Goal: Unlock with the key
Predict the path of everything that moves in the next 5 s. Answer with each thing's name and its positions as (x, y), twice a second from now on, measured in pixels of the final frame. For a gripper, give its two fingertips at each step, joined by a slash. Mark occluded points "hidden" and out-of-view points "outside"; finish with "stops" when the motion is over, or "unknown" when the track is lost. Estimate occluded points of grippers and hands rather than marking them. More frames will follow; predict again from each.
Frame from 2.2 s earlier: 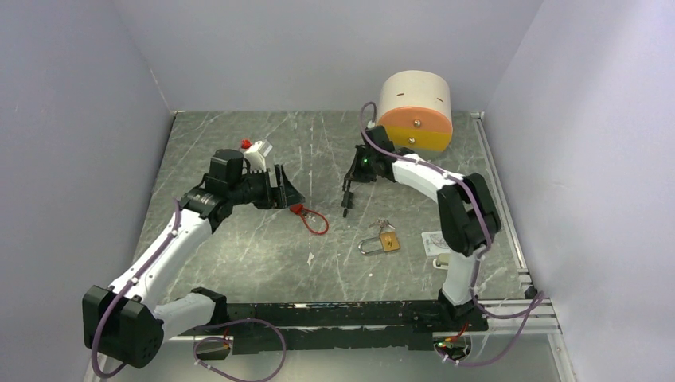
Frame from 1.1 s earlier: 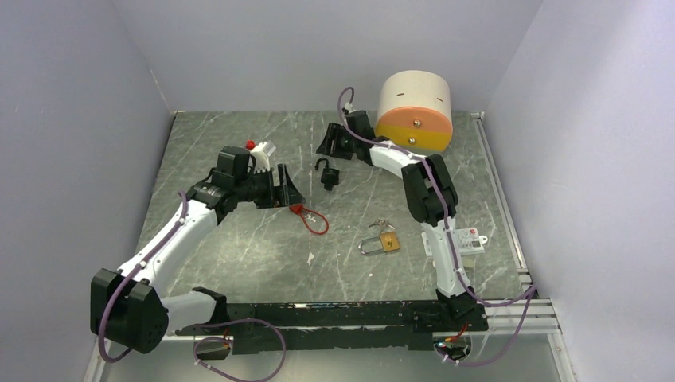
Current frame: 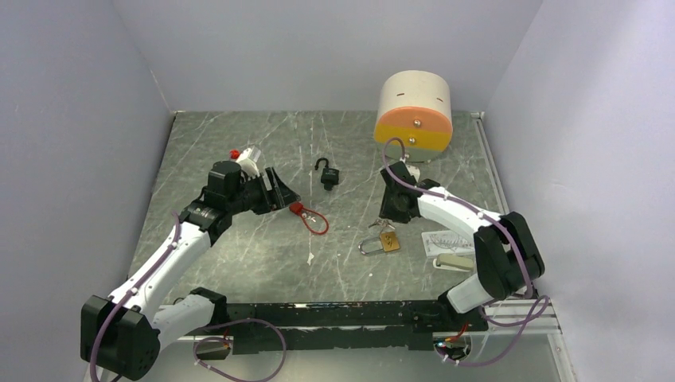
small silver keys on a ring: (382, 225) (379, 224) (375, 222) (359, 209) (334, 193) (326, 190) (325, 189) (324, 191) (316, 203) (307, 217) (306, 221)
robot's left gripper: (282, 201)/(299, 197) (284, 200)/(300, 196) (283, 203)/(299, 198) (286, 207)/(302, 198) (318, 193)/(323, 186) (329, 197)/(331, 193) (331, 194)/(331, 194) (326, 200)/(326, 200) (308, 225)/(308, 225) (304, 231)/(304, 231) (304, 232)/(304, 232)
robot's right gripper: (384, 216)/(394, 219) (382, 223)/(386, 224) (379, 221)/(380, 221) (361, 205)/(361, 205) (331, 188)/(331, 188) (327, 182)/(327, 182) (326, 184)/(326, 184) (328, 176)/(337, 186) (306, 191)/(312, 186) (304, 212)/(306, 208) (306, 217)/(307, 215)

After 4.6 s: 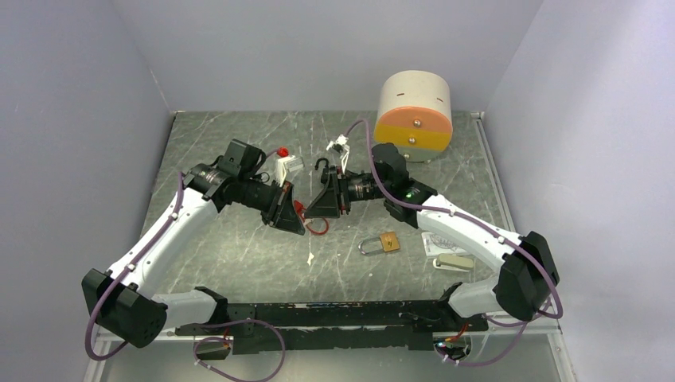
small silver keys on a ring: (305, 221) (306, 221) (312, 214) (317, 178) (318, 171) (317, 174) (315, 189) (313, 200) (318, 198) (361, 203) (404, 208)
robot's left gripper: (304, 231)/(304, 231) (304, 232)/(304, 232) (303, 212)/(311, 221) (314, 164)/(318, 166) (315, 161)/(315, 161) (314, 166)/(314, 166) (310, 194)/(310, 194) (311, 193)/(311, 193) (311, 184)/(312, 189) (292, 174)/(309, 185) (362, 227)/(373, 232)
robot's right gripper: (305, 214)/(306, 210) (307, 217)/(307, 216) (311, 202)/(311, 202) (319, 165)/(319, 165) (321, 157)/(321, 157) (319, 169)/(323, 162) (320, 187)/(321, 172) (315, 191)/(315, 187) (312, 188)/(312, 188) (371, 158)/(371, 158) (414, 190)/(415, 190)

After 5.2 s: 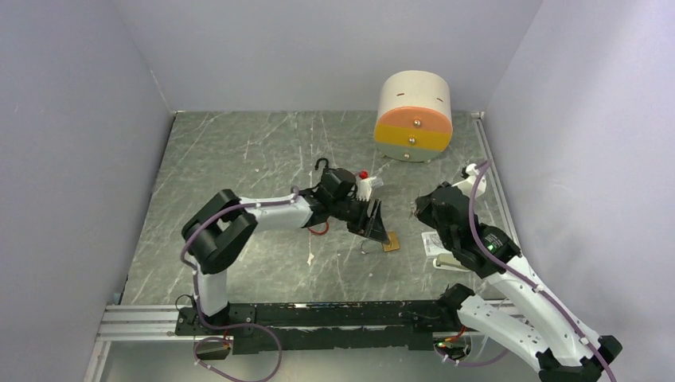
brass padlock: (382, 243) (372, 246) (357, 249) (333, 251) (308, 254) (294, 255) (294, 255) (294, 255) (293, 250) (291, 226) (290, 212)
small silver keys on a ring: (411, 212) (409, 214) (401, 216) (376, 220) (352, 223) (339, 224) (345, 227) (350, 231) (351, 238) (329, 237) (313, 230)
robot's left gripper: (377, 238)/(388, 241) (364, 250)/(377, 254) (336, 255)/(351, 261) (296, 258)/(314, 261) (275, 242)/(296, 240) (268, 239)/(292, 231) (277, 256)/(304, 241) (285, 267)/(309, 253) (288, 262)/(303, 253) (286, 231)/(300, 218) (289, 217)/(303, 205)
robot's right gripper: (420, 199)/(420, 199) (421, 204)/(421, 204) (397, 202)/(398, 202) (357, 204)/(357, 204) (341, 211)/(341, 211) (338, 209)/(338, 209) (345, 217)/(345, 217) (350, 224)/(350, 224) (354, 229)/(354, 229) (325, 236)/(325, 236) (311, 227)/(311, 227)

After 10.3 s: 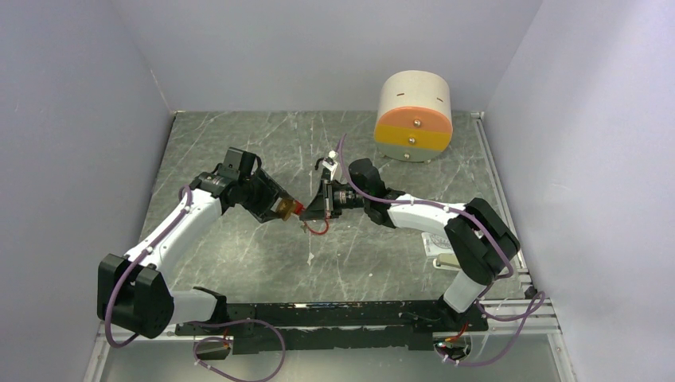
brass padlock: (280, 207) (280, 206) (278, 206) (278, 206) (276, 205) (276, 200) (278, 192) (281, 191) (281, 191) (281, 189) (293, 178)
small silver keys on a ring: (301, 221) (301, 220) (301, 218) (300, 217) (298, 214) (295, 208) (295, 200) (296, 195) hidden hidden (319, 189)
robot's left gripper: (280, 214)/(292, 199) (280, 214)/(291, 199) (280, 214)/(290, 199) (280, 213)/(289, 198) (277, 214)/(286, 198) (278, 215)/(285, 197) (282, 198)/(287, 182) (284, 194)/(290, 179) (282, 194)/(290, 178) (281, 195)/(289, 179) (276, 193)/(286, 168)
robot's right gripper: (301, 217)/(301, 217) (301, 215)/(301, 215) (300, 212)/(300, 212) (299, 210)/(300, 210) (296, 210)/(296, 210) (290, 207)/(291, 207) (293, 195)/(293, 195) (291, 184)/(296, 191) (288, 195)/(305, 191) (282, 187)/(286, 186) (299, 189)/(301, 189)

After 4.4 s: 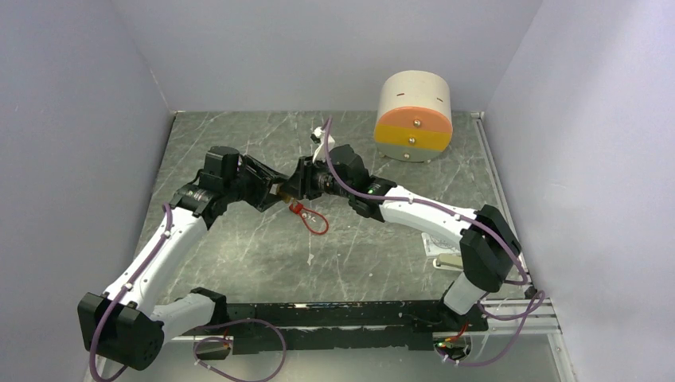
brass padlock: (280, 190) (291, 179) (299, 173) (298, 173) (313, 172) (358, 179) (384, 190) (384, 200) (384, 202) (384, 203) hidden
small silver keys on a ring: hidden hidden (320, 191) (320, 194) (332, 190) (370, 194) (390, 206) (390, 217) (390, 219) (390, 219) hidden
robot's left gripper: (282, 195)/(289, 179) (276, 195)/(287, 169) (285, 179)/(290, 167) (293, 155)/(296, 146) (289, 166)/(298, 153) (274, 213)/(291, 197) (275, 217)/(293, 201) (273, 217)/(291, 201) (259, 228)/(278, 212) (251, 235)/(270, 217) (248, 237)/(267, 218)
robot's right gripper: (282, 187)/(289, 185) (295, 190)/(298, 190) (306, 171)/(306, 172) (304, 176)/(304, 177) (308, 175)/(307, 177) (371, 178)/(372, 181) (384, 195)/(386, 198) (382, 195)/(393, 206) (371, 187)/(387, 193) (308, 211)/(313, 210) (306, 217)/(312, 215)

